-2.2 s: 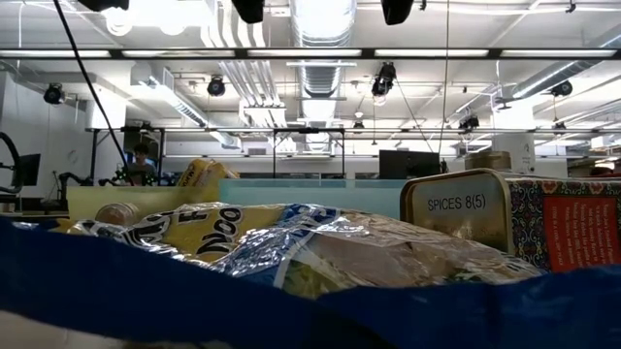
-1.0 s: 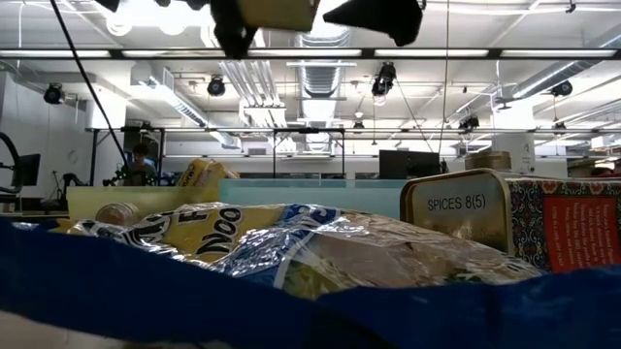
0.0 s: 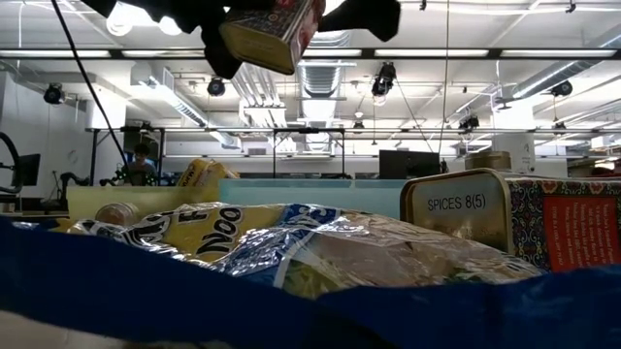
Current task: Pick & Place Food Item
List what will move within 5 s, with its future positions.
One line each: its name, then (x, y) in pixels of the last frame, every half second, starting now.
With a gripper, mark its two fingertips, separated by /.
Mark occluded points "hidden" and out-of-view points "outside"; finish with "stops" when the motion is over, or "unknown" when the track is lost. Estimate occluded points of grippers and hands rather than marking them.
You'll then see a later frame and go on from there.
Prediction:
patterned red spice tin: (275, 29) (275, 30) (275, 31) (277, 29) (298, 28) (346, 33) (420, 56) (488, 113) (490, 160) hidden hidden
robot's left gripper: (282, 34)/(273, 5) (283, 32)/(274, 2) (281, 35)/(273, 6) (283, 32)/(274, 3) (284, 49)/outside (272, 49)/outside (265, 42)/outside (258, 44)/outside (258, 47)/outside stops
robot's right gripper: outside/(319, 25) outside/(287, 33) outside/(287, 33) outside/(283, 22) (290, 4)/(300, 34) (337, 24)/(348, 44) (408, 50)/(419, 59) (473, 110)/(491, 113) (475, 159)/(494, 162) (481, 193)/(501, 193) (470, 196)/(490, 197)

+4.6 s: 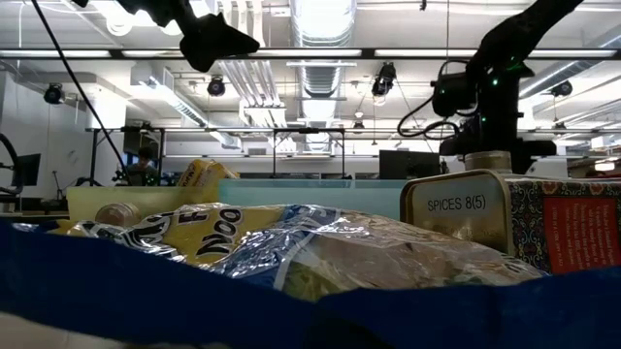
robot's right gripper: (484, 200)/(505, 200) (471, 196)/(492, 197) (470, 200)/(507, 199) (471, 174)/(507, 178) (452, 117)/(478, 135) (503, 102)/(529, 119) (615, 118)/outside outside outside outside outside

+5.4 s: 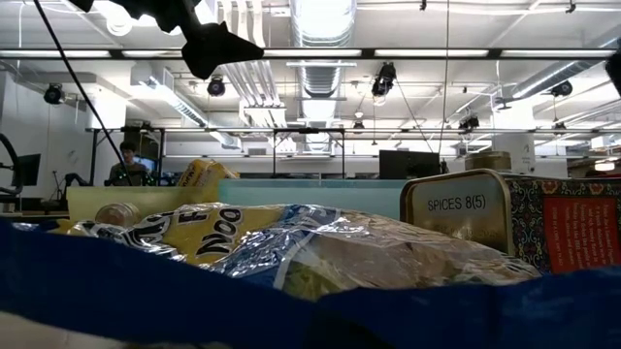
green-handled utensil: hidden hidden hidden (376, 103) (349, 155) (330, 183) hidden hidden hidden hidden hidden
robot's left gripper: (262, 54)/outside (261, 59)/outside (253, 70)/(242, 11) (253, 70)/(241, 13) (260, 54)/outside (262, 59)/(255, 4) (262, 59)/(254, 5) (260, 63)/(252, 10) (260, 64)/(252, 11) (259, 65)/(251, 13) (257, 69)/(248, 17)
robot's right gripper: outside outside (430, 56)/(431, 57) (359, 98)/(360, 99) (337, 160)/(337, 161) (331, 190)/(331, 191) (339, 216)/(338, 217) (333, 216)/(332, 218) (330, 216)/(330, 218) (328, 212)/(329, 214) (324, 190)/(325, 191)

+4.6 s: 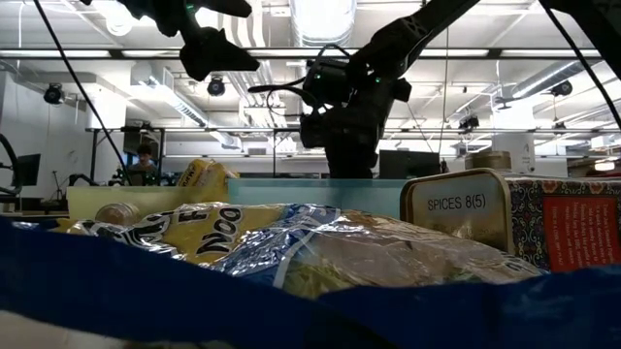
robot's left gripper: (258, 67)/(250, 15) (256, 69)/(248, 18) (256, 70)/(249, 17) (255, 70)/(249, 16) (252, 76)/(245, 24) (252, 76)/(245, 24) (252, 76)/(246, 24) (252, 77)/(246, 23) (196, 100)/(171, 27) (60, 162)/outside (34, 238)/outside
robot's right gripper: (327, 208)/(328, 209) (323, 185)/(324, 187) (325, 160)/(327, 162) (326, 148)/(328, 151) (340, 158)/(342, 160) (344, 100)/(346, 102) (373, 60)/(381, 69) (394, 58)/(411, 79) (454, 59)/(468, 72) (460, 92)/(482, 98) (452, 84)/(472, 95)

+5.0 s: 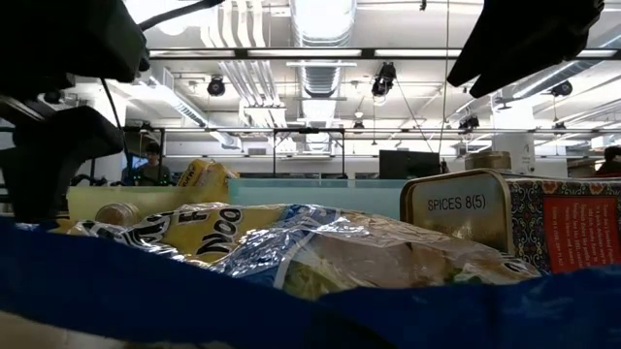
gray-handled utensil: hidden hidden hidden hidden hidden (237, 109) (297, 131) (322, 170) (324, 202) (318, 207) hidden
robot's left gripper: (34, 238)/outside (54, 246)/outside outside outside (82, 182)/(73, 182) (263, 113)/(262, 113) (317, 128)/(317, 128) (318, 175)/(317, 174) (313, 210)/(312, 209) (301, 213)/(301, 212) (298, 216)/(297, 211)
robot's right gripper: (452, 84)/(472, 95) (457, 88)/(476, 100) (456, 88)/(475, 101) (455, 87)/(474, 102) (467, 114)/(484, 125) (461, 102)/(479, 117) (465, 105)/(474, 113) (446, 108)/(455, 111) stops

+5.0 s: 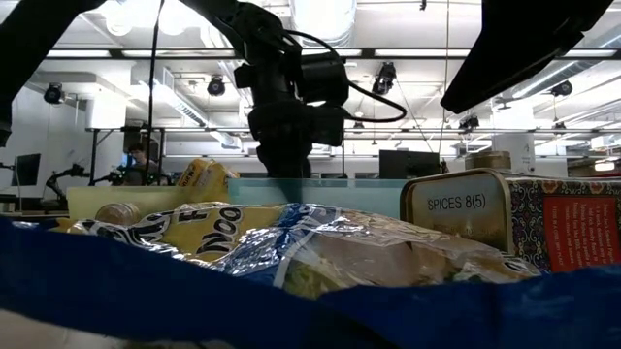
small round spice jar: (117, 217) (117, 217) (117, 217) (117, 217) (117, 217) (117, 217) (117, 217) (117, 217) (124, 211) (159, 178) (267, 42)
robot's left gripper: (298, 216)/(297, 211) (284, 171)/(280, 156) (189, 127)/(175, 122) (118, 173)/(131, 175) (113, 193)/(138, 192) (101, 201)/(151, 202) (94, 225)/(148, 223) (113, 224)/(140, 223) (115, 224)/(142, 222) (156, 194)/(180, 184) (269, 61)/(275, 34)
robot's right gripper: (446, 108)/(453, 112) (447, 109)/(453, 112) (451, 109)/(455, 116) (443, 101)/(449, 112) (439, 96)/(446, 110) (439, 91)/(445, 109) (431, 80)/(438, 103) (432, 77)/(437, 103) (426, 70)/(433, 100) (407, 56)/(426, 87) outside/(410, 7)

